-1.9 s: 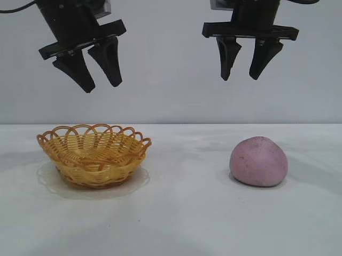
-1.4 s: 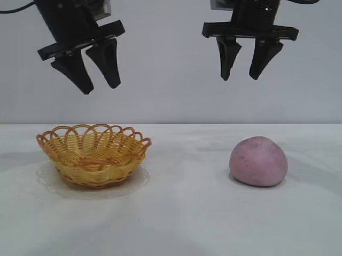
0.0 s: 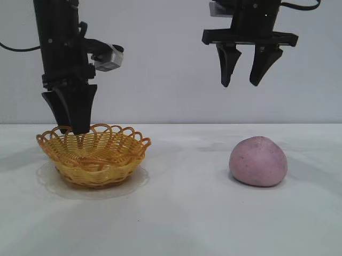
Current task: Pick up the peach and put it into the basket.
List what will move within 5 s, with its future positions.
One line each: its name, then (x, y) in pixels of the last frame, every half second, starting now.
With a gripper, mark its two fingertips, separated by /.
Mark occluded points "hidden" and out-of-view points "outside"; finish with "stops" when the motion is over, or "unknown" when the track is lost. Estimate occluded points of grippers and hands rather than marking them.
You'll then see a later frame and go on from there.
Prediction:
yellow wicker basket: (94, 156) (105, 147) (115, 142) (126, 150) (136, 157) (142, 161) stops
left gripper: (65, 133)/(81, 133) (72, 128)/(82, 128) (77, 127)/(82, 127) (76, 141)/(83, 137) (74, 154)/(84, 147) (67, 165)/(97, 147) (59, 144)/(107, 120) (32, 103)/(71, 96) outside outside outside
right gripper: (226, 86)/(254, 85) (227, 91)/(256, 90) stops

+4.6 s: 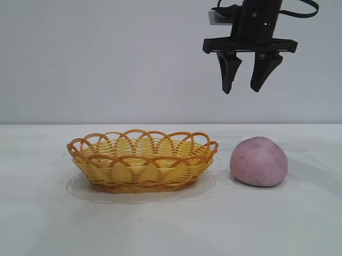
pink peach: (258, 162) (258, 162) (258, 162) (258, 162) (258, 162) (258, 162) (258, 162) (258, 162) (258, 162) (258, 161) (257, 138)
right gripper: (227, 93)/(255, 91) (227, 93)/(255, 91) (226, 92)/(255, 90) (228, 93)/(257, 90) (234, 90)/(263, 86) (242, 84)/(272, 80) (233, 84)/(265, 81) (242, 104)/(278, 99) (236, 125)/(273, 122) (239, 137)/(271, 133) (244, 120)/(267, 114)

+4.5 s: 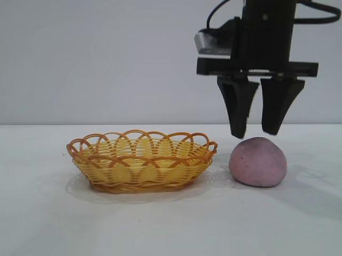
pink peach: (258, 162) (257, 139) (256, 116) (193, 87) (160, 125) (151, 154) stops
right gripper: (238, 138)/(271, 134) (244, 121)/(267, 115) (249, 103)/(264, 96) (190, 72)/(204, 63) (155, 105)/(171, 100) (150, 107)/(175, 107) (208, 82)/(232, 82) (313, 67)/(337, 66) outside outside outside

